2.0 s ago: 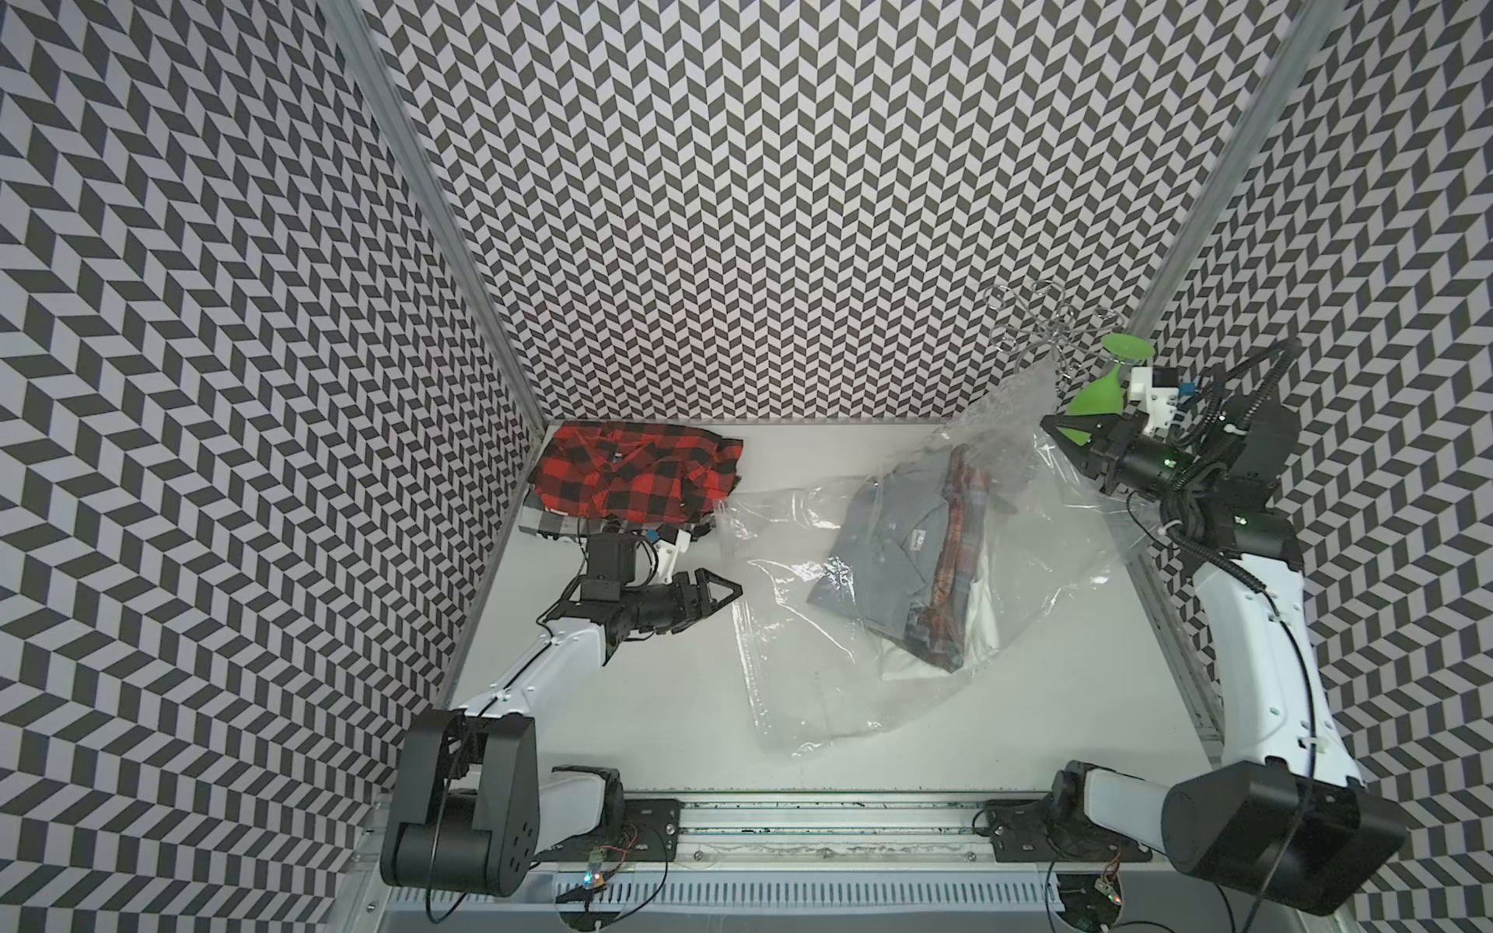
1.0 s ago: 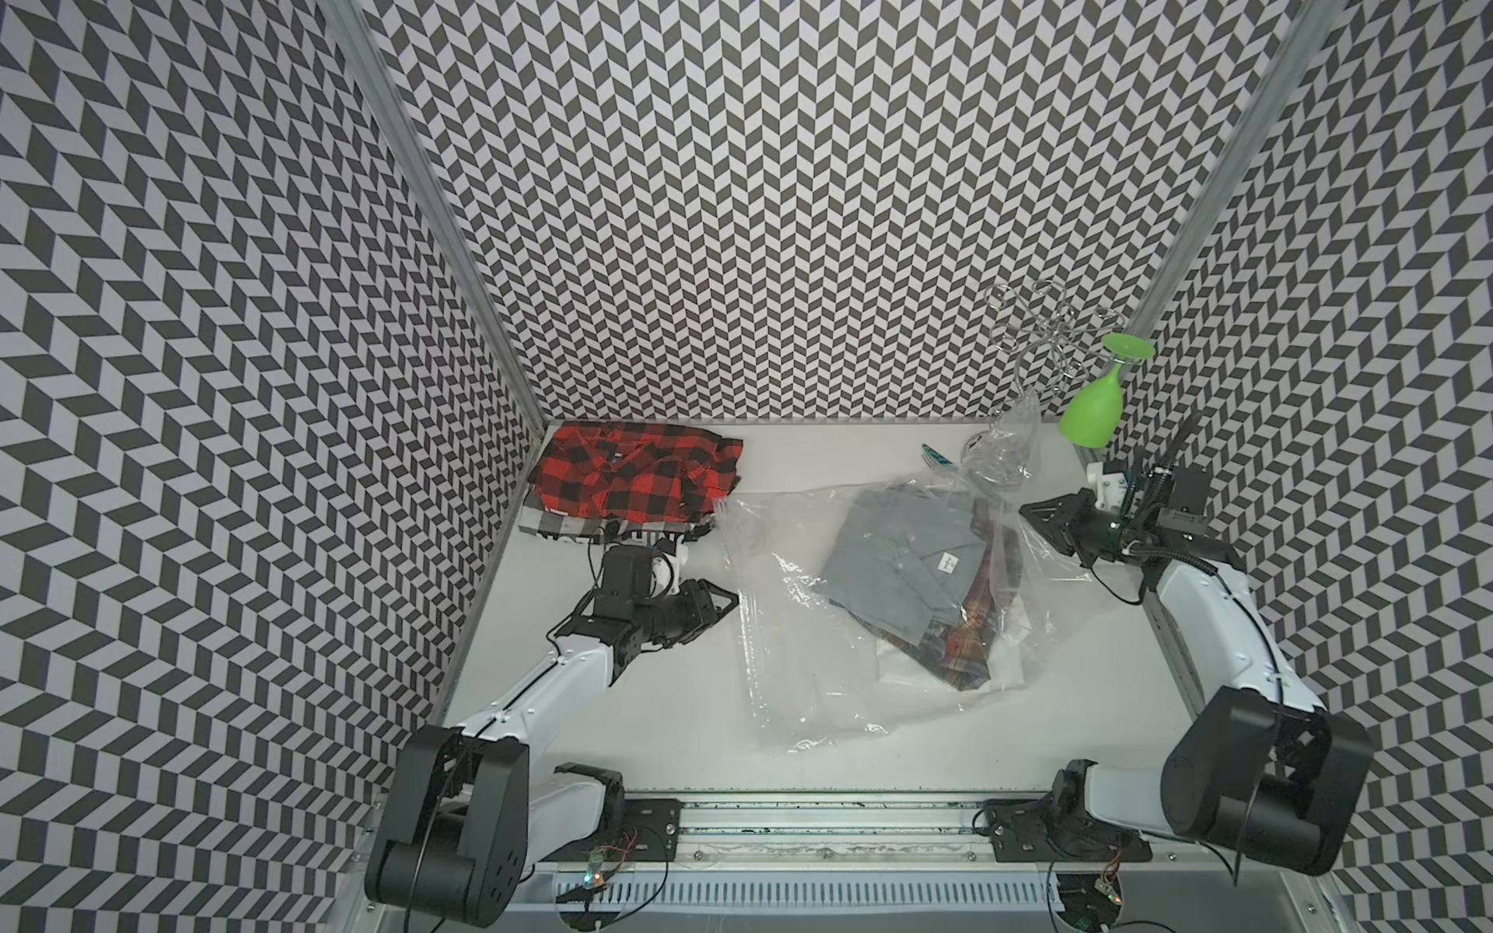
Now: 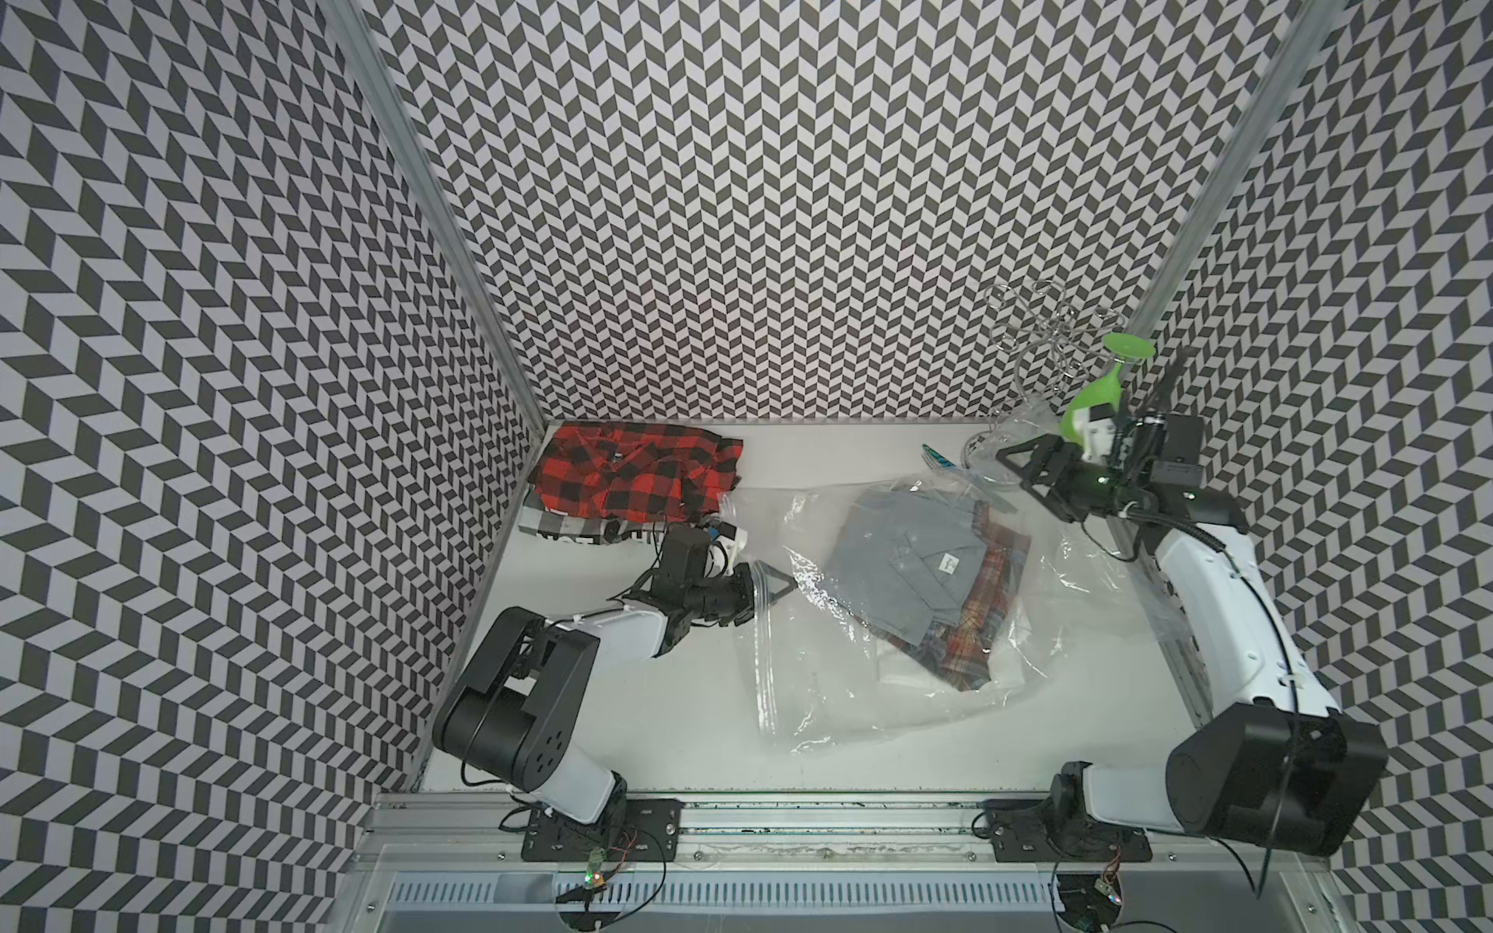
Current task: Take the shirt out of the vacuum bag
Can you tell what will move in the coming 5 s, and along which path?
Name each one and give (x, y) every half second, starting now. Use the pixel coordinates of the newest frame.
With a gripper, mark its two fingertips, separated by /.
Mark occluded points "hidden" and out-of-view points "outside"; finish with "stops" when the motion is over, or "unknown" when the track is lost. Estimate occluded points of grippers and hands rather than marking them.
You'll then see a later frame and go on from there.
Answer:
clear plastic vacuum bag: (928, 597) (937, 596) (942, 594) (942, 593) (942, 591) (942, 592) (940, 596) (927, 604) (910, 613) (900, 618) (898, 618)
folded grey shirt: (907, 567) (907, 567) (908, 566) (909, 566) (909, 565) (906, 567) (895, 573) (863, 576) (825, 579) (793, 584) (770, 591)
multicoloured plaid shirt: (936, 588) (936, 588) (935, 587) (934, 587) (934, 586) (929, 590) (919, 600) (913, 604) stops
folded white garment: (945, 609) (945, 609) (944, 609) (943, 611) (941, 613) (940, 616) (938, 624) (935, 628) stops
left gripper: (798, 581)/(798, 585) (808, 578)/(808, 584) (818, 574)/(818, 583) (826, 570)/(828, 582) (835, 565)/(838, 581) (837, 564)/(840, 580) (830, 570)/(830, 577) (796, 575)/(796, 579) (756, 578)/(756, 583) (721, 582)/(721, 586) (698, 585)/(698, 590)
right gripper: (996, 453)/(1019, 483) (1008, 505)/(1019, 524) (1013, 540)/(1018, 551) (1009, 548)/(1014, 559) (1005, 557)/(1010, 567) (1001, 563)/(1006, 572) (997, 566)/(1002, 574) (973, 564)/(977, 571) (944, 560)/(948, 569) (925, 558)/(930, 567) (930, 559)/(934, 567)

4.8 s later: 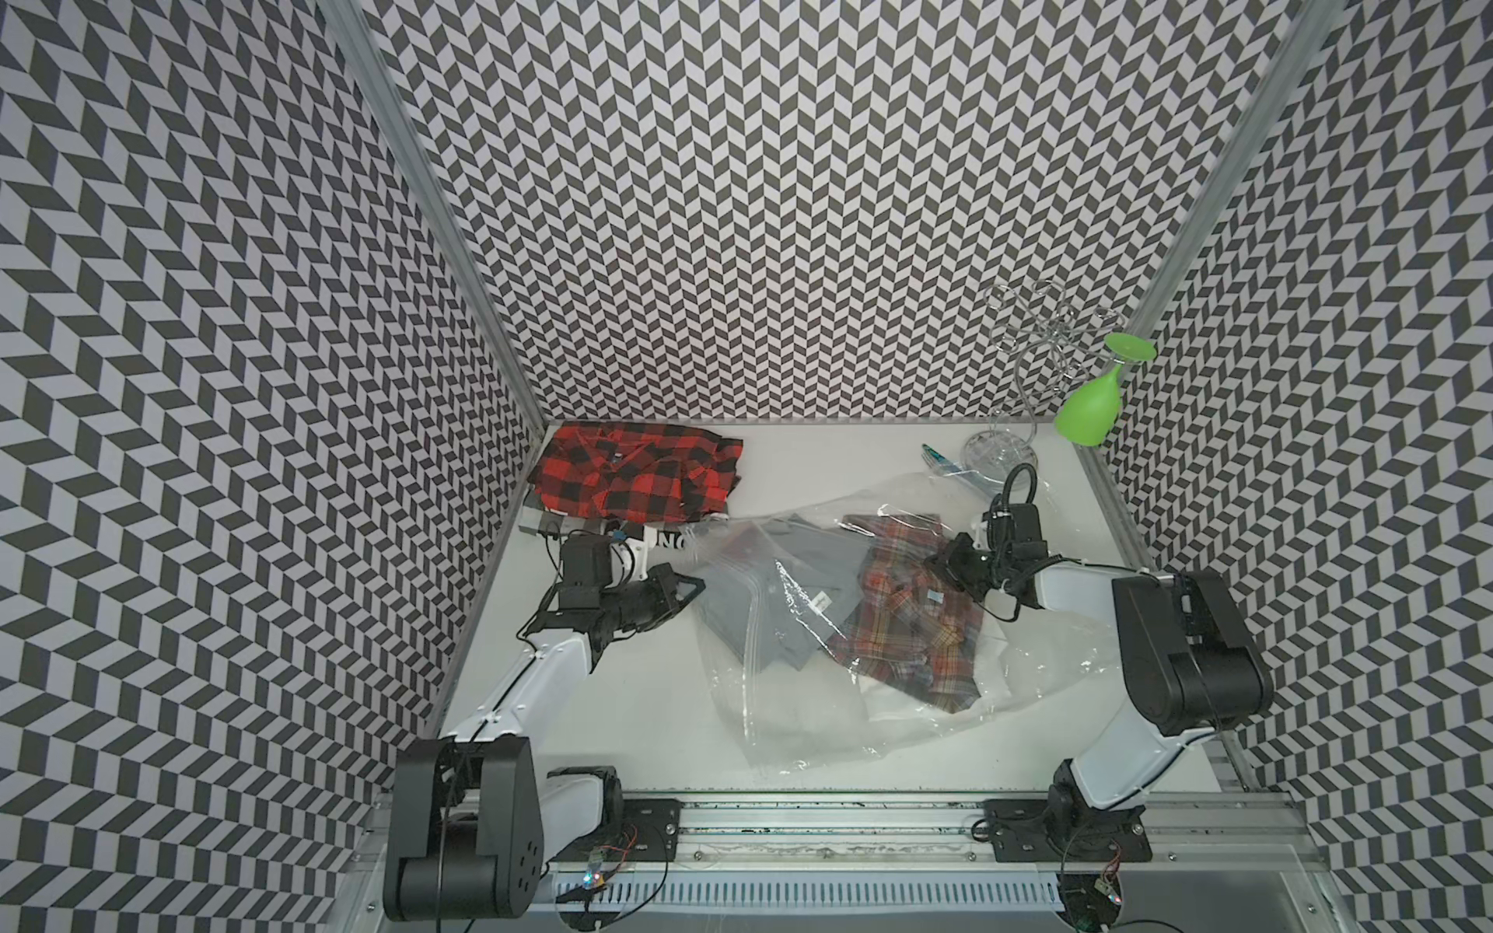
folded grey shirt: (779, 588) (752, 601) (718, 628) (713, 631) (709, 635) (707, 637) (707, 637) (707, 637) (705, 636) (683, 644) (650, 646)
left gripper: (705, 583)/(705, 588) (681, 594)/(681, 599) (643, 620)/(643, 624) (648, 612)/(648, 619) (692, 548)/(690, 565) (708, 530)/(705, 553) (705, 543)/(701, 568) (702, 555)/(698, 583) (694, 574)/(690, 587) (651, 591)/(649, 599) (601, 615)/(599, 626)
right gripper: (924, 560)/(928, 567) (941, 557)/(946, 566) (964, 555)/(969, 564) (965, 554)/(970, 563) (962, 546)/(967, 556) stops

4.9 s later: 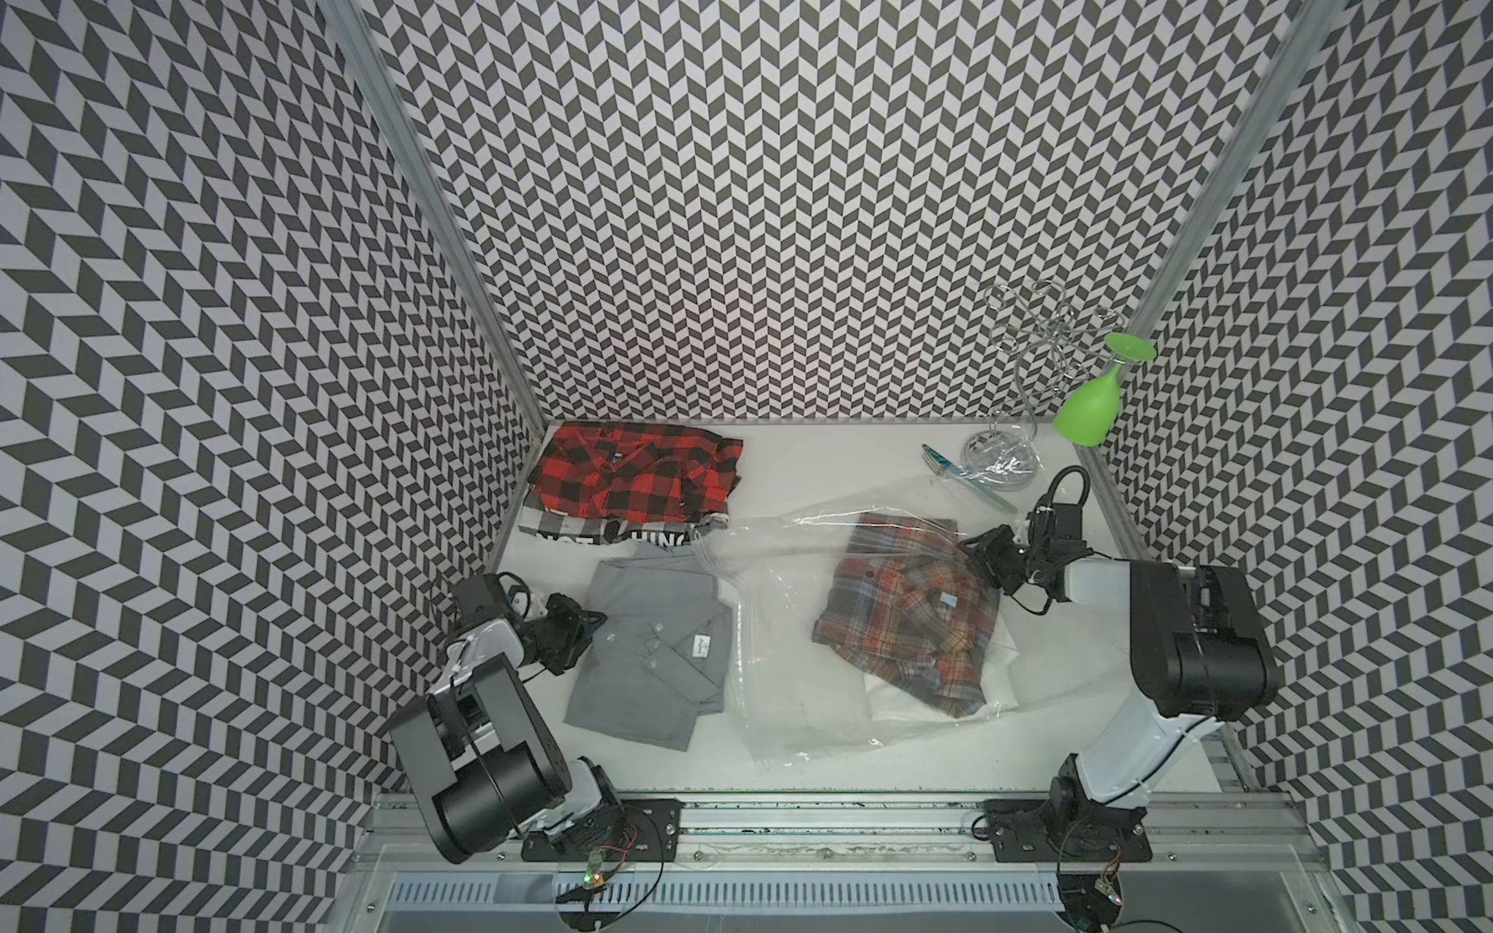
folded grey shirt: (653, 646) (640, 648) (637, 648) (637, 648) (639, 648) (624, 643) (602, 634) stops
left gripper: (606, 613)/(606, 618) (577, 619)/(570, 655) (592, 571)/(586, 588) (700, 579)/(699, 610) (720, 625)/(716, 658) (675, 609)/(676, 634) (654, 586)/(659, 606) (686, 585)/(694, 615) (714, 640)/(717, 672) (714, 644)/(714, 673) (708, 634)/(703, 661)

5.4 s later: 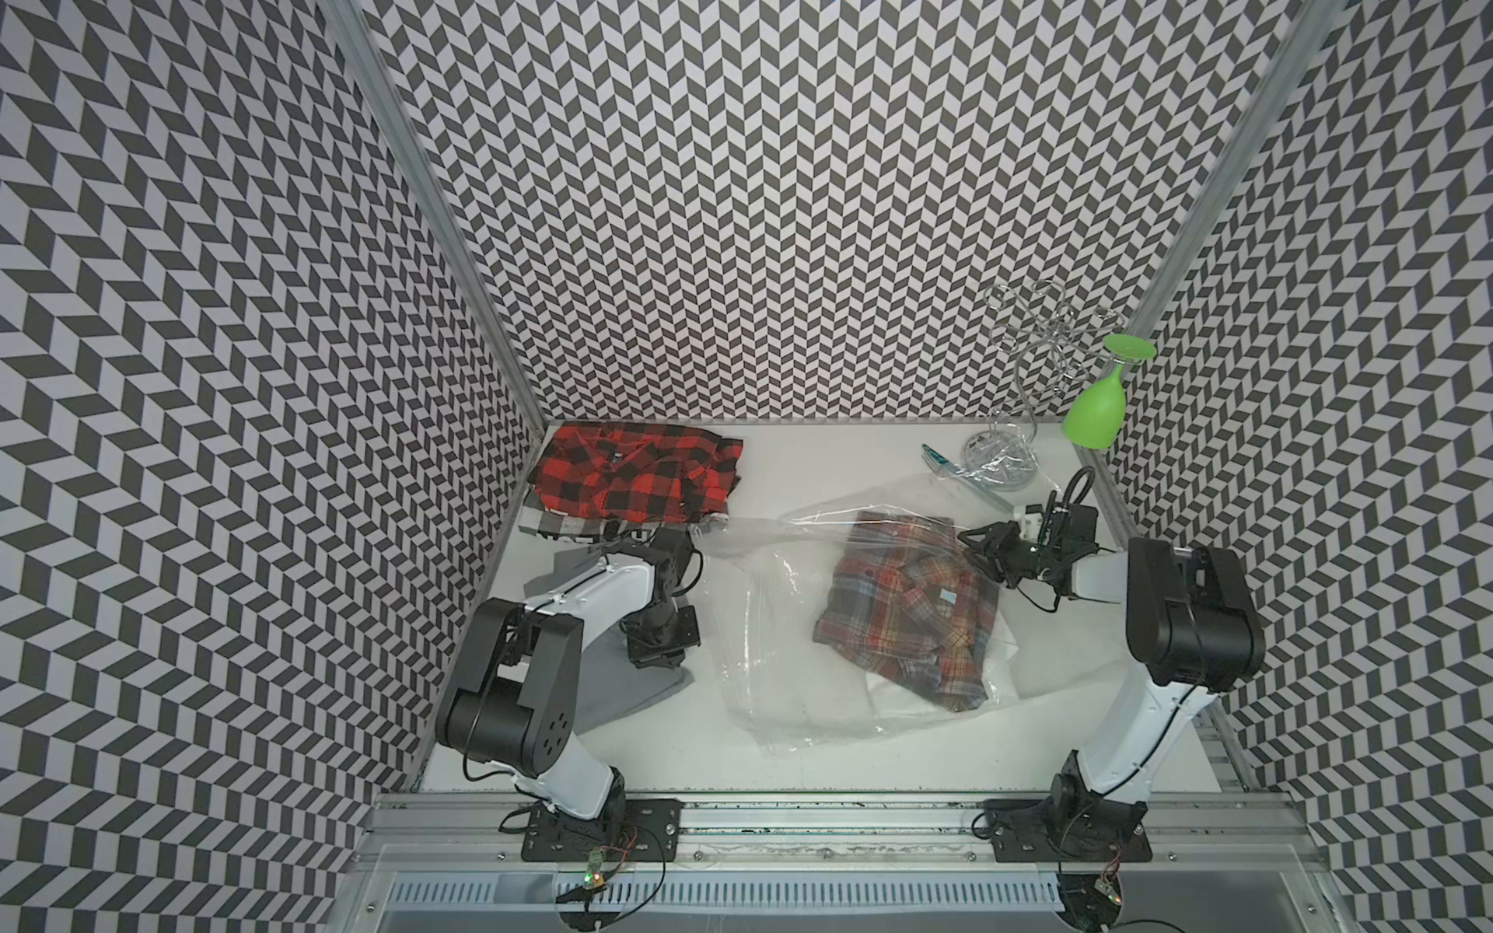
folded grey shirt: (606, 634) (611, 627) (604, 597) (597, 567) (609, 529) (567, 443) (560, 437) (553, 431) (546, 425) (609, 448) (650, 463)
left gripper: (693, 634)/(686, 653) (660, 599)/(660, 609) (639, 556)/(639, 564) (618, 513)/(618, 520) (606, 466)/(606, 473) (569, 387)/(572, 397) (564, 379)/(566, 388) (558, 370)/(561, 379) (553, 362)/(555, 371) (646, 392)/(647, 401) (700, 397)/(707, 413)

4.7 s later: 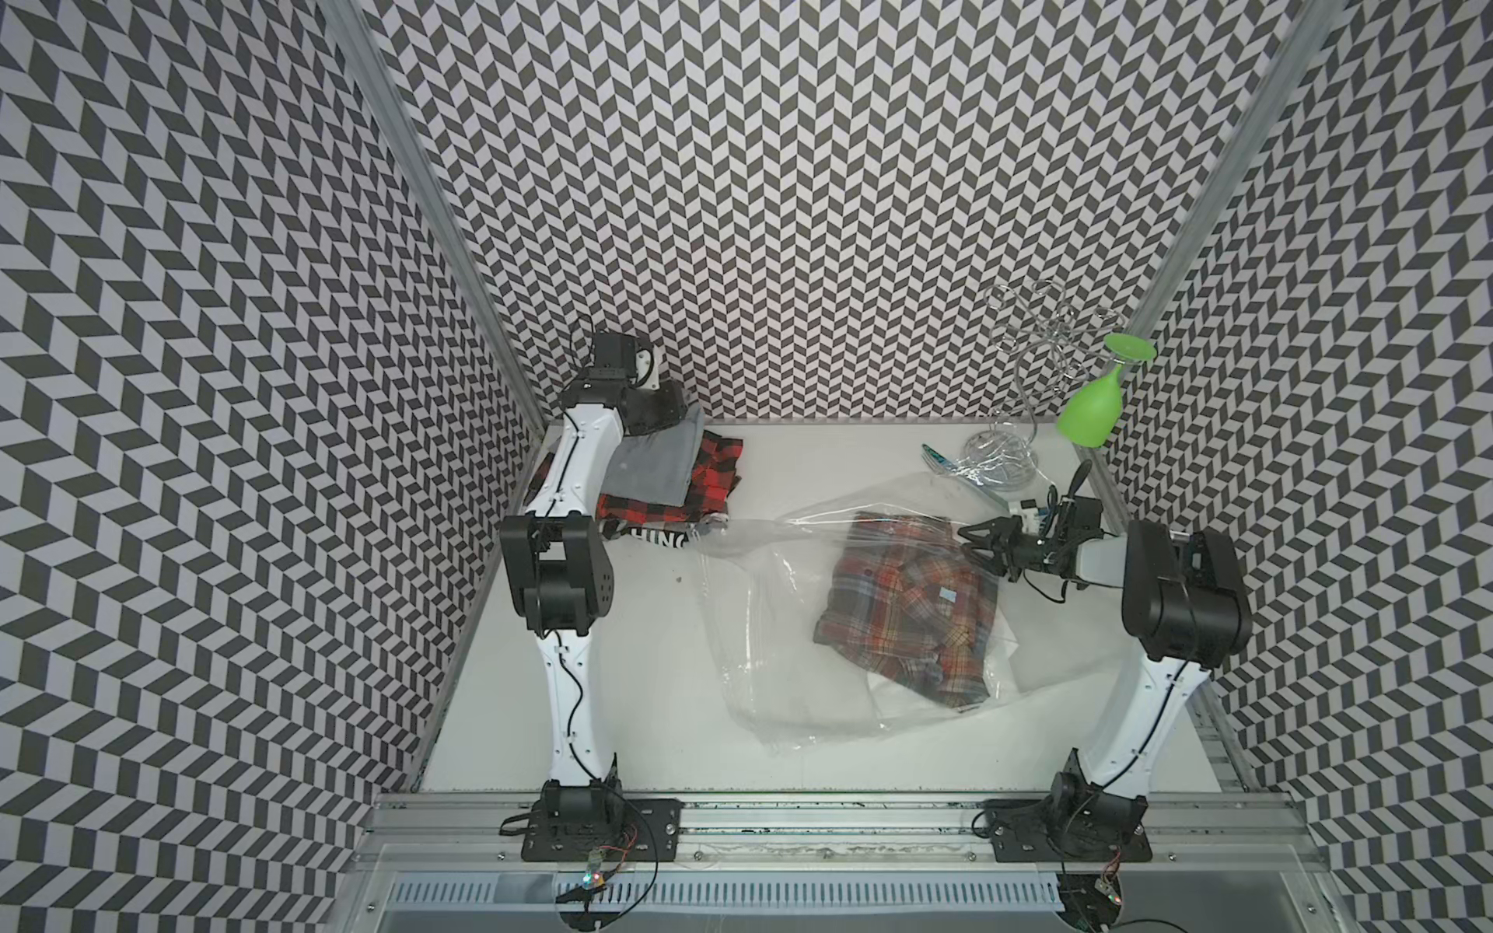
multicoloured plaid shirt: (907, 609) (907, 609) (907, 609) (907, 609) (907, 609) (907, 609) (907, 609) (907, 609) (894, 603) (877, 595) (877, 595)
folded white garment: (933, 637) (933, 637) (933, 637) (933, 637) (933, 637) (933, 637) (933, 637) (933, 637) (915, 631) (893, 623) (893, 623)
left gripper: (683, 404)/(683, 413) (712, 392)/(723, 413) (672, 446)/(695, 462) (707, 583)/(712, 590) (722, 640)/(725, 650) (754, 630)/(769, 647) (794, 588)/(823, 612) (820, 592)/(833, 615) (814, 577)/(821, 594) (800, 557)/(802, 567) (800, 560)/(802, 569)
right gripper: (956, 529)/(961, 553) (956, 529)/(961, 553) (956, 527)/(961, 553) (973, 497)/(989, 520) (976, 525)/(992, 547) (975, 542)/(991, 559) (973, 550)/(986, 562) (973, 548)/(983, 560) (972, 549)/(981, 561) (970, 550)/(980, 562) (966, 569)/(970, 574)

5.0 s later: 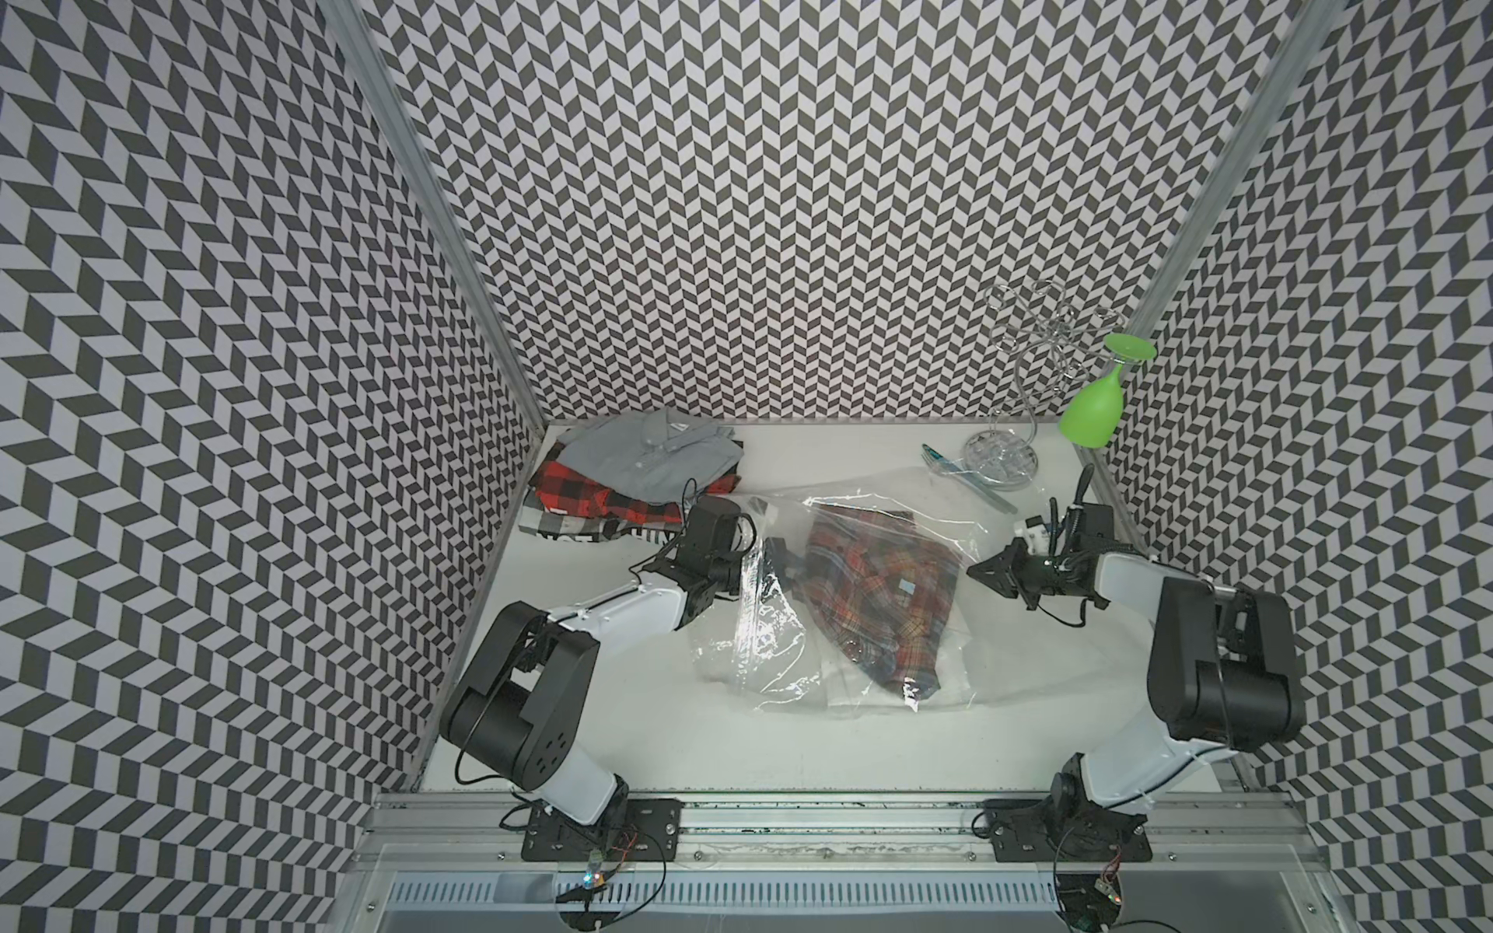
clear plastic vacuum bag: (898, 595) (898, 595) (897, 597) (893, 597) (892, 598) (894, 601) (896, 606) (895, 611) (894, 616) stops
multicoloured plaid shirt: (877, 595) (877, 595) (864, 594) (808, 597) (759, 611) (732, 621) stops
left gripper: (800, 560)/(802, 569) (800, 560)/(802, 570) (790, 559)/(792, 568) (742, 563)/(742, 571) (683, 595)/(683, 602) (648, 589)/(650, 598) (641, 539)/(647, 555) (654, 536)/(658, 558) (673, 545)/(673, 573) (690, 541)/(692, 571) (693, 550)/(695, 578)
right gripper: (966, 569)/(970, 574) (954, 625)/(958, 629) (951, 629)/(955, 634) (947, 619)/(952, 623) (953, 613)/(957, 618) (963, 607)/(968, 612) (967, 603)/(972, 607) (943, 570)/(947, 575) (911, 531)/(916, 536) (863, 524)/(868, 529) (851, 554)/(856, 558)

